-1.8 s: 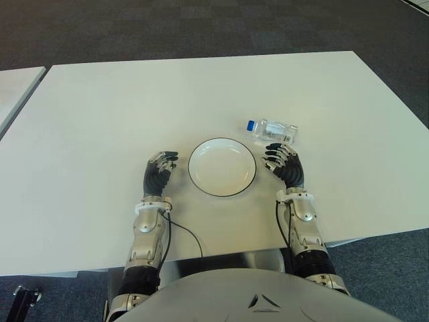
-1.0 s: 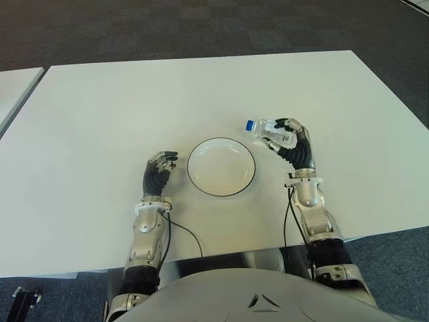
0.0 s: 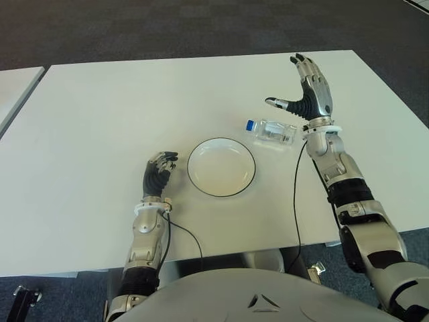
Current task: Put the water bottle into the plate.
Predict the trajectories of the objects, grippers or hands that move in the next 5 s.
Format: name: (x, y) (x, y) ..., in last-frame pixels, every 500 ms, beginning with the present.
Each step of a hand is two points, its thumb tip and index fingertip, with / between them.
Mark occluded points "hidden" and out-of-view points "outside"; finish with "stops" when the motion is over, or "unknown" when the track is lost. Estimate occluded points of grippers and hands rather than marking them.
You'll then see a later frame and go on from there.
clear water bottle with blue cap: (271, 131) (271, 131) (271, 131) (271, 131) (271, 131) (271, 131) (273, 131) (277, 130) (278, 131) (278, 131) (272, 121)
right robot hand: (265, 100)/(291, 58) (259, 105)/(276, 76) (256, 115)/(270, 93) (254, 129)/(265, 109) (255, 136)/(265, 116) (255, 139)/(266, 118) (257, 141)/(270, 116) (262, 142)/(276, 116) (262, 142)/(277, 117) (262, 142)/(277, 117) (256, 132)/(272, 106)

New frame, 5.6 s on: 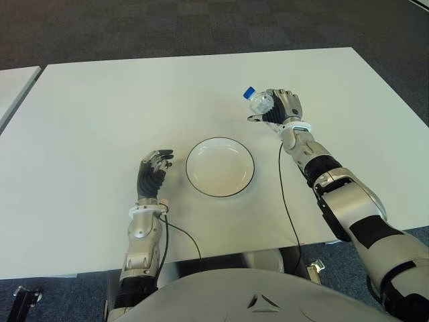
clear water bottle with blue cap: (266, 110) (248, 122) (231, 144) (222, 165) stops
right robot hand: (248, 119)/(266, 93) (235, 138)/(243, 106) (225, 163)/(222, 129) (222, 185)/(210, 152) (221, 186)/(206, 155) (215, 184)/(196, 150) (210, 183)/(195, 148) (210, 179)/(197, 144) (211, 175)/(201, 139) (229, 165)/(230, 132) (250, 154)/(267, 124)

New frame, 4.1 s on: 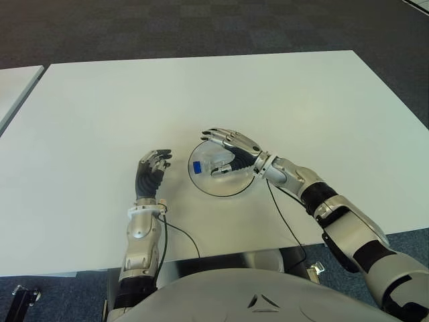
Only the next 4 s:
right robot hand: (211, 174)/(201, 138) (233, 163)/(238, 130) (255, 152)/(274, 123) (258, 154)/(271, 134) (261, 156)/(269, 146) stops

